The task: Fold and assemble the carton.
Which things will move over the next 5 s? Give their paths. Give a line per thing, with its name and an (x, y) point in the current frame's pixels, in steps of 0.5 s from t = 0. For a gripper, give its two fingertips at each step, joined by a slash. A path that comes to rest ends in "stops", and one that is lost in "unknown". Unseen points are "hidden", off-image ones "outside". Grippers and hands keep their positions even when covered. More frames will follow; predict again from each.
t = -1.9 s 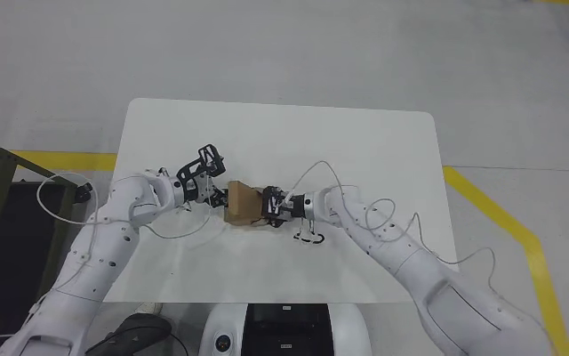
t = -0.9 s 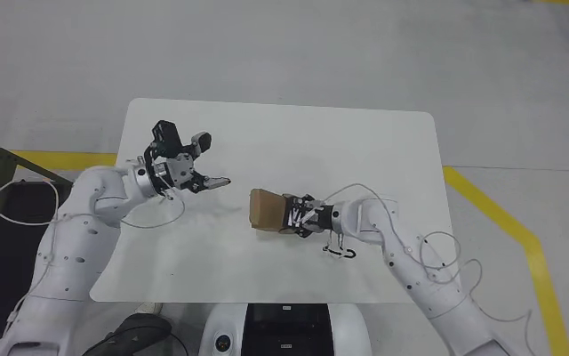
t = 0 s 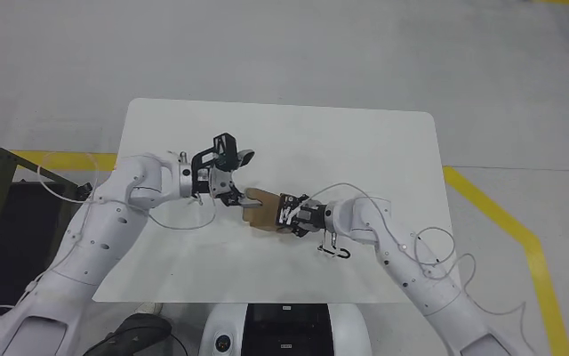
brown cardboard box: (266, 210) (261, 212) (257, 210) (255, 205) (254, 203) (252, 203) (250, 202) (248, 201) (250, 198) (252, 194) (252, 200)
robot's left gripper: (252, 153)/(260, 207) (245, 156)/(256, 205) (247, 157)/(256, 205) (247, 156)/(256, 203) (241, 159)/(251, 205) (239, 162)/(249, 208) (237, 160)/(248, 205) (235, 158)/(248, 203) (233, 157)/(246, 203) (222, 142)/(239, 188) (213, 138)/(235, 175)
robot's right gripper: (277, 231)/(283, 199) (273, 231)/(278, 198) (269, 221)/(271, 206) (271, 211)/(271, 211) (271, 228)/(275, 203) (272, 235)/(276, 182) (265, 230)/(261, 179) (261, 230)/(255, 181) (255, 219)/(252, 188) (258, 214)/(258, 182) (258, 220)/(257, 187)

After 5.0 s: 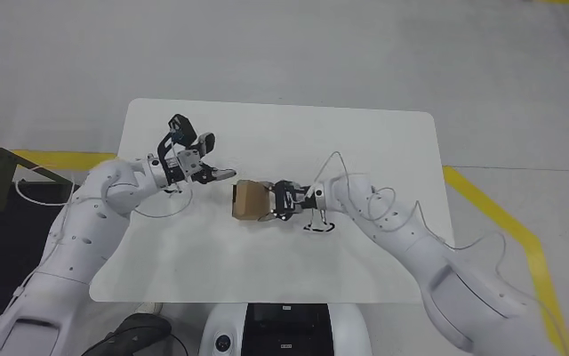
brown cardboard box: (252, 200) (254, 202) (256, 204) (257, 208) (256, 209) (254, 210) (253, 211) (258, 214) stops
robot's left gripper: (213, 138)/(235, 175) (226, 146)/(243, 186) (234, 155)/(247, 197) (224, 139)/(239, 182) (240, 149)/(250, 198) (239, 155)/(250, 201) (238, 156)/(249, 200) (251, 159)/(261, 204) (261, 168)/(269, 213) (258, 171)/(266, 215) (255, 171)/(263, 215)
robot's right gripper: (258, 220)/(257, 187) (262, 223)/(262, 189) (263, 225)/(263, 190) (264, 229)/(264, 196) (262, 230)/(262, 197) (261, 229)/(261, 196) (260, 232)/(260, 198) (264, 232)/(265, 200) (271, 242)/(274, 191) (273, 239)/(277, 185) (267, 220)/(269, 200)

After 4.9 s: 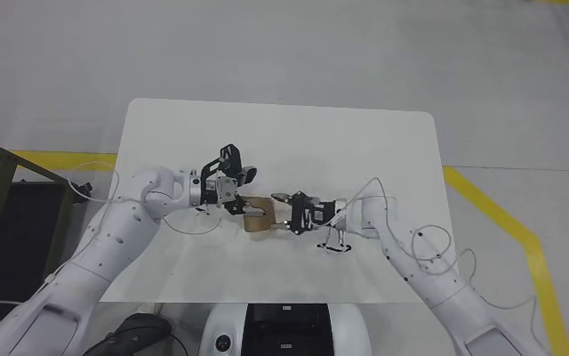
brown cardboard box: (259, 214) (257, 215) (254, 214) (256, 215) (255, 215) (247, 213) (239, 212) (237, 205) (242, 203) (249, 203) (258, 204)
robot's left gripper: (255, 171)/(263, 215) (257, 168)/(265, 212) (220, 151)/(237, 188) (235, 163)/(248, 205) (241, 170)/(253, 213) (243, 170)/(255, 212) (238, 164)/(250, 206) (213, 154)/(230, 192) (206, 165)/(226, 200) (224, 169)/(241, 206) (231, 169)/(247, 207)
robot's right gripper: (269, 229)/(271, 196) (264, 207)/(264, 206) (264, 205)/(264, 205) (264, 203)/(264, 202) (261, 205)/(262, 202) (253, 214)/(253, 212) (249, 219)/(249, 218) (245, 228)/(246, 205) (244, 220)/(245, 209) (250, 209)/(253, 196) (256, 201)/(260, 186)

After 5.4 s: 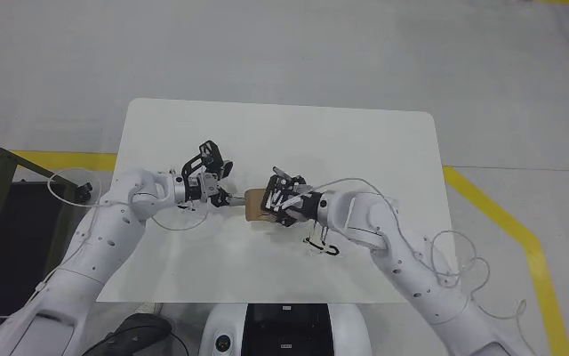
brown cardboard box: (264, 205) (270, 205) (273, 204) (275, 202) (279, 197) (283, 192) (283, 191) (278, 195) (277, 196) (276, 196) (269, 189)
robot's left gripper: (231, 165)/(246, 204) (241, 161)/(255, 203) (244, 160)/(258, 201) (241, 155)/(256, 197) (228, 142)/(243, 192) (251, 165)/(250, 224) (261, 164)/(257, 224) (271, 169)/(262, 228) (276, 171)/(265, 229) (278, 180)/(270, 225) (268, 172)/(262, 216)
robot's right gripper: (259, 222)/(276, 172) (292, 232)/(292, 175) (292, 230)/(288, 179) (289, 222)/(286, 185) (282, 213)/(284, 176) (289, 214)/(292, 173) (286, 220)/(288, 176) (282, 222)/(283, 179) (281, 223)/(281, 179) (280, 224)/(281, 180) (289, 231)/(292, 167)

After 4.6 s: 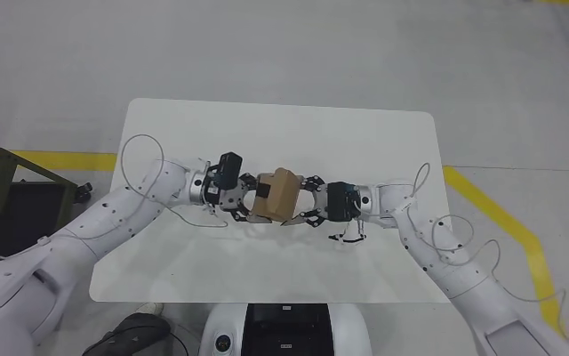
brown cardboard box: (276, 196) (269, 188) (271, 187) (271, 188) (272, 188) (273, 188) (273, 188) (273, 189) (273, 182) (272, 176) (271, 172)
robot's left gripper: (278, 179)/(270, 224) (264, 170)/(260, 213) (264, 169)/(263, 209) (264, 169)/(264, 209) (265, 169)/(266, 207) (265, 170)/(266, 207) (265, 171)/(265, 209) (265, 171)/(265, 208) (263, 169)/(265, 205) (258, 155)/(266, 191) (256, 153)/(265, 188)
robot's right gripper: (280, 224)/(281, 180) (292, 226)/(299, 164) (293, 202)/(304, 165) (279, 191)/(279, 190) (270, 189)/(270, 188) (285, 177)/(285, 176) (285, 176)/(286, 176) (274, 185)/(274, 185) (269, 192)/(279, 171) (269, 195)/(289, 167) (277, 184)/(294, 163)

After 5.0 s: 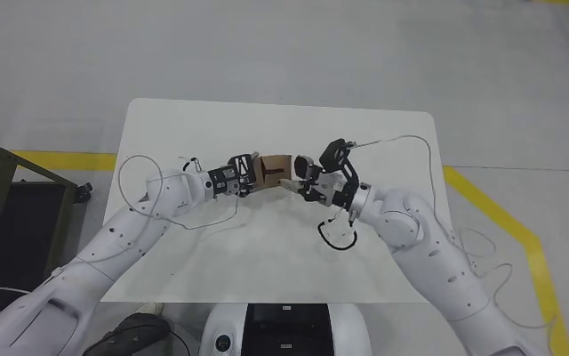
robot's right gripper: (277, 184)/(294, 163) (281, 180)/(293, 166) (273, 179)/(287, 166) (267, 186)/(291, 161) (263, 183)/(279, 167) (265, 175)/(297, 148) (272, 179)/(304, 149) (297, 182)/(322, 156) (289, 175)/(304, 160) (271, 179)/(285, 164) (269, 186)/(300, 157)

